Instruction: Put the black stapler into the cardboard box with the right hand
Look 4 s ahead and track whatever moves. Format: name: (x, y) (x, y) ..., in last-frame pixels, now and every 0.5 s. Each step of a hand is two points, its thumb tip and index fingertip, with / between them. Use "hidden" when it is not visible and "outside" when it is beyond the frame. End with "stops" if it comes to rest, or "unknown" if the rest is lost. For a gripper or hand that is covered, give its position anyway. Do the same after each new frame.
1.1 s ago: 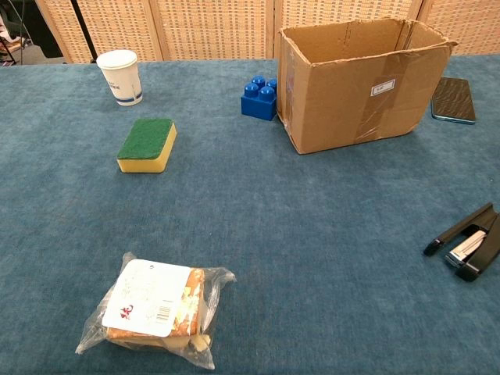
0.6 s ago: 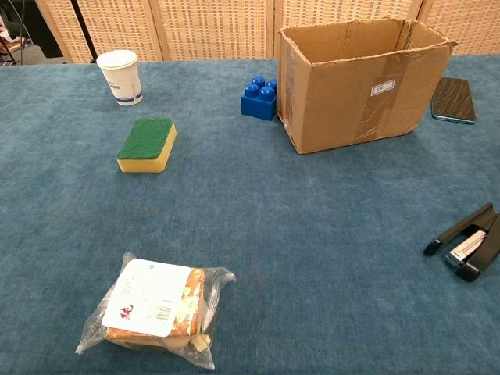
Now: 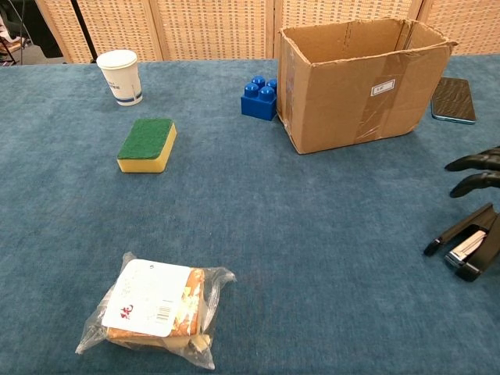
black stapler: (472, 241) (476, 243) (482, 227) (482, 199) hidden (383, 16) (364, 34) hidden hidden
right black robot hand: (498, 238)/(451, 195) (498, 254)/(450, 216) (498, 243)/(467, 214) (498, 219)/(470, 186) outside (394, 28)/(371, 6) (375, 37)/(349, 9) (375, 8)/(348, 0) outside

